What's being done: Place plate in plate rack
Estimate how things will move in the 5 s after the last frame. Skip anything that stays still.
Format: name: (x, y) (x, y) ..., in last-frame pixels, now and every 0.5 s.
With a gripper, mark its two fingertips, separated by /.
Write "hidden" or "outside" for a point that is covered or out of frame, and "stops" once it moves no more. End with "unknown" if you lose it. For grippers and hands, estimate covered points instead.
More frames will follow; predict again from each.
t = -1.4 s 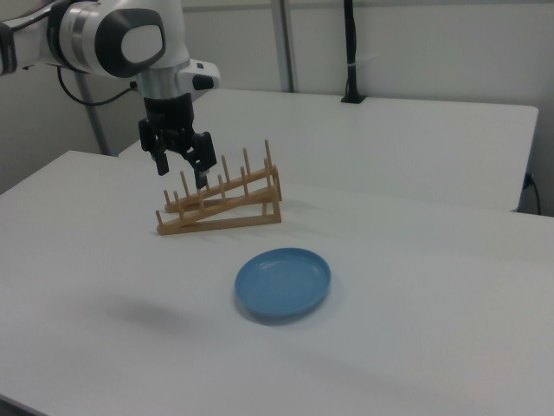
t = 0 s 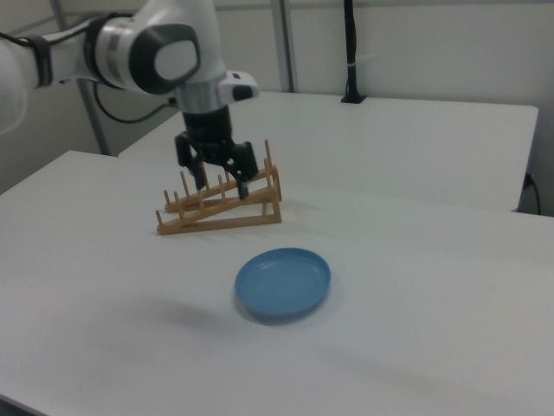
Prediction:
blue plate: (282, 283) (282, 283) (282, 283) (282, 283) (282, 283) (283, 282) (285, 281) (285, 263) (284, 215) (283, 167) (274, 135)
gripper: (243, 196)/(204, 188) (324, 247)/(285, 238) (351, 290)/(316, 280) (339, 301)/(314, 293) (340, 295)/(323, 289) (335, 293)/(325, 289) (333, 297)/(325, 294) (332, 287)/(329, 286) (339, 236)/(336, 236) (325, 138)/(323, 139) (291, 88)/(289, 89)

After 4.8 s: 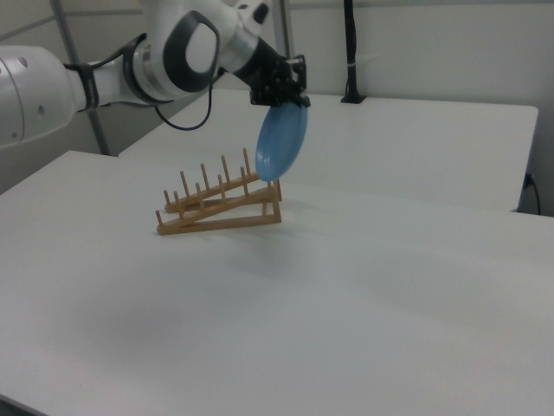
blue plate: (282, 137) (260, 132) (241, 128) (238, 134) (235, 140) (235, 154) (236, 165) stops
gripper: (307, 102)/(305, 104) (270, 87)/(268, 89) (250, 90)/(249, 91) (249, 93)/(248, 94) (244, 103)/(243, 105) (241, 106)/(238, 111) (233, 95)/(215, 119) (217, 99)/(196, 117) (197, 124)/(175, 120) (176, 159)/(154, 149) (178, 171)/(147, 162)

